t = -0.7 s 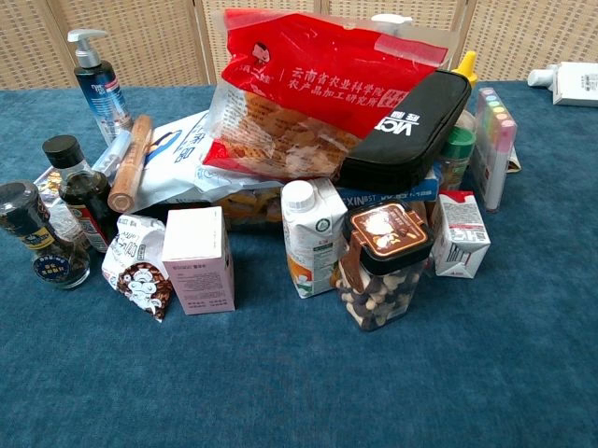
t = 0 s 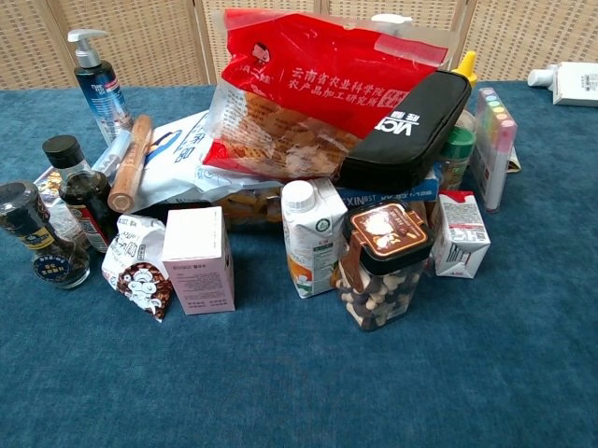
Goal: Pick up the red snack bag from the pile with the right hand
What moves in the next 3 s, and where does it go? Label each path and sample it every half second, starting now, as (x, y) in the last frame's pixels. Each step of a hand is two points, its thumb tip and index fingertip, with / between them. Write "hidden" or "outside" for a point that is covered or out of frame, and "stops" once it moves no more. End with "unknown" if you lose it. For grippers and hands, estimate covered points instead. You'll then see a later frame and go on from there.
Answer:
red snack bag: (322, 94) (322, 94) (322, 94) (320, 97) (328, 86) (403, 26) hidden
right robot hand: outside (589, 132)/(561, 0) (463, 150)/(417, 2) (387, 157)/(358, 23) (358, 128)/(353, 31) outside outside

